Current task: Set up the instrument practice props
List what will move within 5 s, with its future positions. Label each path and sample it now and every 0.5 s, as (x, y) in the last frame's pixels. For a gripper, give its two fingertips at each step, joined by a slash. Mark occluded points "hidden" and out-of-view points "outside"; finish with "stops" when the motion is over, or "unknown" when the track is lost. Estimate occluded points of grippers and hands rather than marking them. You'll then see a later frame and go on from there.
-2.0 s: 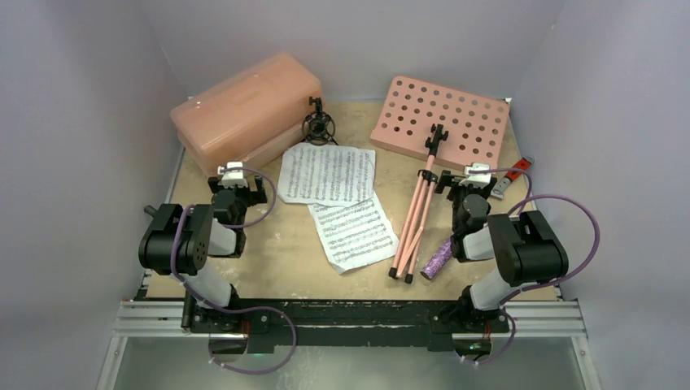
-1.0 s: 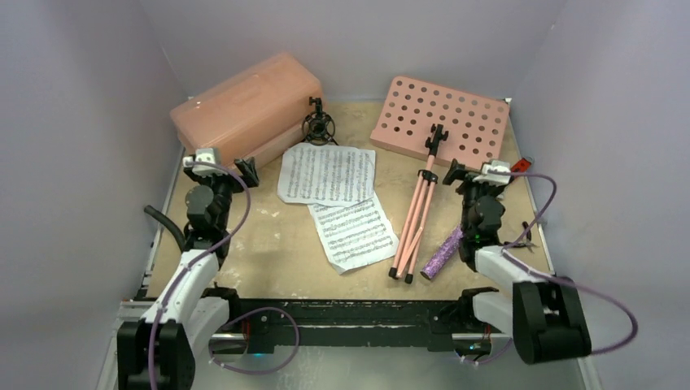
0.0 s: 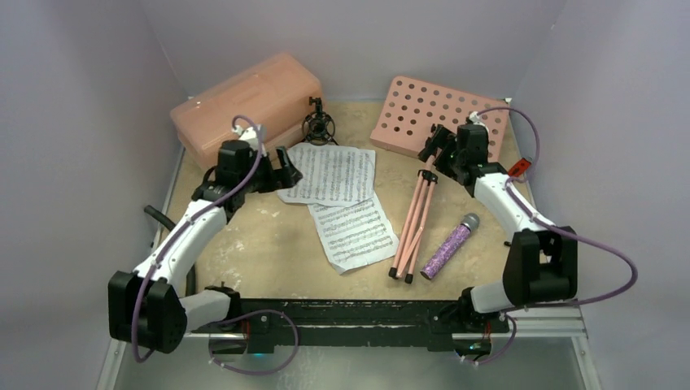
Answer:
pink music stand: (433, 154) (433, 154) (433, 154) (433, 154) (433, 154) (433, 153) (440, 154) (445, 146) (447, 140) (444, 110) (441, 92)
left gripper: (280, 148)/(301, 177) (353, 172)/(362, 204) (412, 192)/(413, 226) (416, 192)/(418, 225) (419, 192)/(422, 223) (424, 190)/(428, 223) (418, 172)/(424, 208) (414, 167)/(423, 202) (412, 168)/(423, 202) (410, 159)/(423, 190) (410, 156)/(423, 184)
right gripper: (420, 156)/(438, 126) (416, 156)/(437, 126) (414, 155)/(435, 126) (418, 157)/(435, 128) (422, 158)/(435, 130) (426, 158)/(434, 131) (433, 157)/(442, 130) (435, 154)/(446, 125) (437, 152)/(449, 122) (431, 131)/(445, 109) (427, 123)/(441, 107)

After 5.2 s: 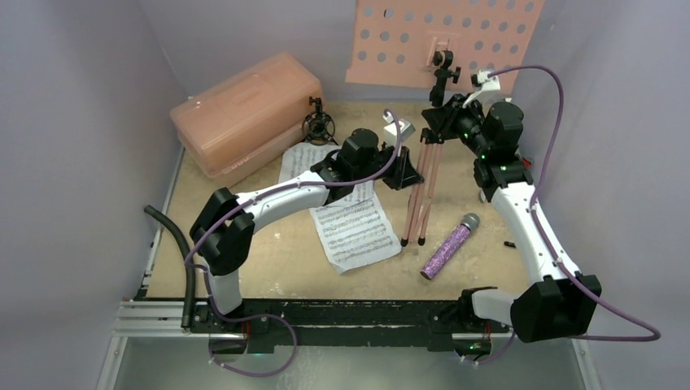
pink music stand: (440, 83) (438, 77) (436, 72) (436, 69) (434, 65) (433, 59) (436, 55) (441, 52) (443, 57) (445, 66) (449, 73)
left gripper: (411, 154)/(423, 181) (412, 152)/(423, 177) (411, 150)/(421, 169) (411, 148)/(419, 165) (410, 148)/(418, 162) (407, 149)/(414, 161) (405, 156)/(411, 168) (403, 167)/(408, 181) (410, 171)/(414, 185) (420, 172)/(424, 187) (428, 168)/(432, 185)
right gripper: (425, 120)/(440, 106) (423, 115)/(438, 104) (421, 110)/(437, 100) (419, 107)/(436, 97) (418, 102)/(434, 93) (418, 94)/(434, 84) (424, 80)/(440, 70) (434, 63)/(450, 53) (433, 75)/(449, 65) (434, 88)/(449, 79) (437, 101)/(452, 92)

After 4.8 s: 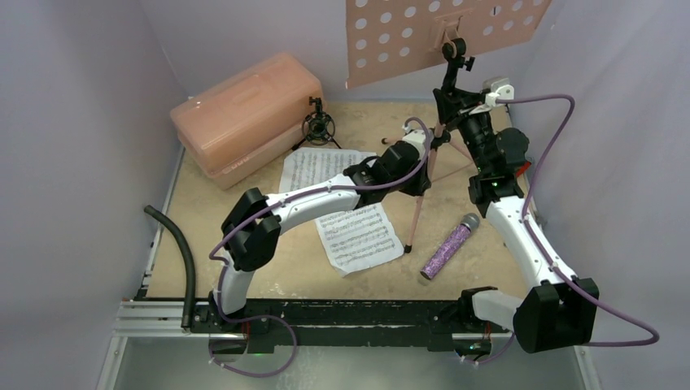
sheet music page: (328, 178) (326, 177) (325, 176) (325, 176) (325, 176) (324, 177) (318, 185) (314, 191) stops
sheet music page: (357, 231) (353, 231) (348, 232) (348, 232) (348, 232) (342, 233) (310, 240) (295, 248) stops
left gripper: (426, 172)/(430, 187) (429, 158)/(434, 180) (416, 150)/(422, 177) (385, 176)/(389, 198) (353, 217)/(355, 228) (332, 223)/(334, 233) (307, 228)/(310, 237) (297, 226)/(301, 236) (316, 189)/(323, 206) (344, 166)/(356, 190) (389, 172)/(410, 200)
right gripper: (436, 97)/(451, 88) (434, 106)/(451, 99) (428, 108)/(448, 103) (422, 110)/(446, 103) (416, 113)/(444, 102) (415, 116)/(445, 105) (415, 119)/(445, 108) (417, 126)/(445, 114) (421, 137)/(445, 130) (423, 147)/(442, 139) (420, 152)/(435, 136)

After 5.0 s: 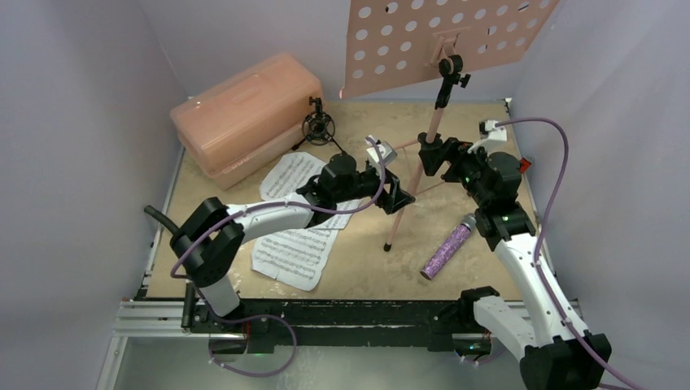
pink music stand: (443, 80) (444, 78) (446, 73) (444, 73) (443, 72) (440, 71) (435, 72) (424, 79) stops
left gripper: (392, 172)/(414, 200) (406, 171)/(420, 190) (410, 169)/(419, 183) (414, 170)/(423, 183) (419, 169)/(428, 181) (420, 168)/(429, 180) (420, 169)/(429, 183) (414, 175)/(426, 195) (379, 153)/(393, 170) (387, 142)/(397, 157) (392, 139)/(400, 151)

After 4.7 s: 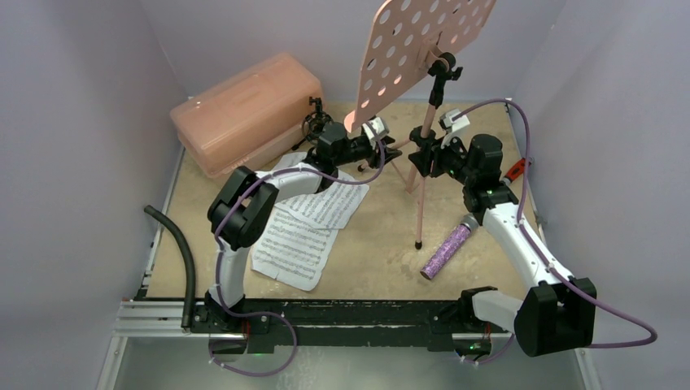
pink music stand: (424, 81) (416, 78) (403, 71) (391, 67) (380, 71) (394, 88) (404, 96) (406, 86) (404, 76) stops
sheet music page: (314, 191) (313, 191) (310, 195) (307, 200) (304, 203) (300, 206) stops
sheet music page: (295, 248) (295, 248) (295, 248) (295, 248) (290, 249) (283, 249) (277, 249) stops
left gripper: (394, 139)/(401, 153) (391, 140)/(399, 150) (384, 144)/(390, 152) (376, 154)/(382, 161) (372, 163)/(380, 170) (373, 166)/(382, 173) (373, 167)/(384, 175) (375, 163)/(387, 169) (397, 174)/(412, 185) (418, 186)/(434, 205) (375, 154)/(390, 171)
right gripper: (410, 157)/(431, 142) (407, 153)/(427, 138) (403, 148)/(420, 131) (398, 144)/(414, 128) (395, 145)/(409, 129) (402, 156)/(412, 140) (407, 160)/(416, 143) (396, 146)/(406, 131) (388, 135)/(400, 121) (386, 128)/(399, 116) (386, 128)/(399, 116)

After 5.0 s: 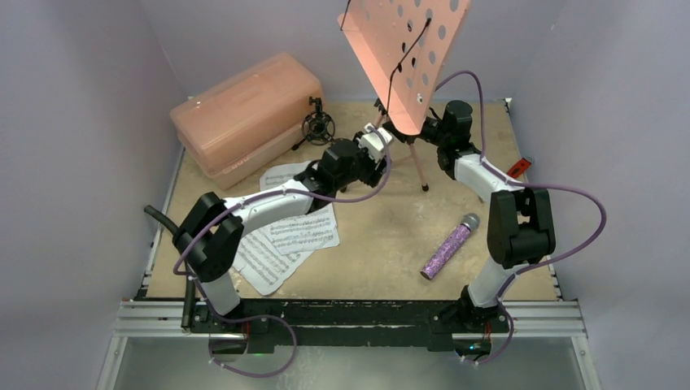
left gripper: (372, 151)/(386, 168) (374, 126)/(385, 145) (370, 133)/(375, 146) (366, 145)/(371, 155) (371, 149)/(378, 157) (377, 148)/(387, 154) (382, 146)/(395, 150) (376, 145)/(399, 154) (373, 147)/(390, 163) (376, 150)/(390, 167) (377, 150)/(388, 164)
right gripper: (386, 128)/(399, 116) (386, 128)/(399, 116) (382, 126)/(394, 114) (378, 120)/(390, 108) (383, 117)/(394, 106) (398, 126)/(407, 130) (414, 139)/(421, 161) (405, 135)/(427, 132) (393, 116)/(418, 108) (385, 106)/(404, 96) (386, 105)/(403, 95)

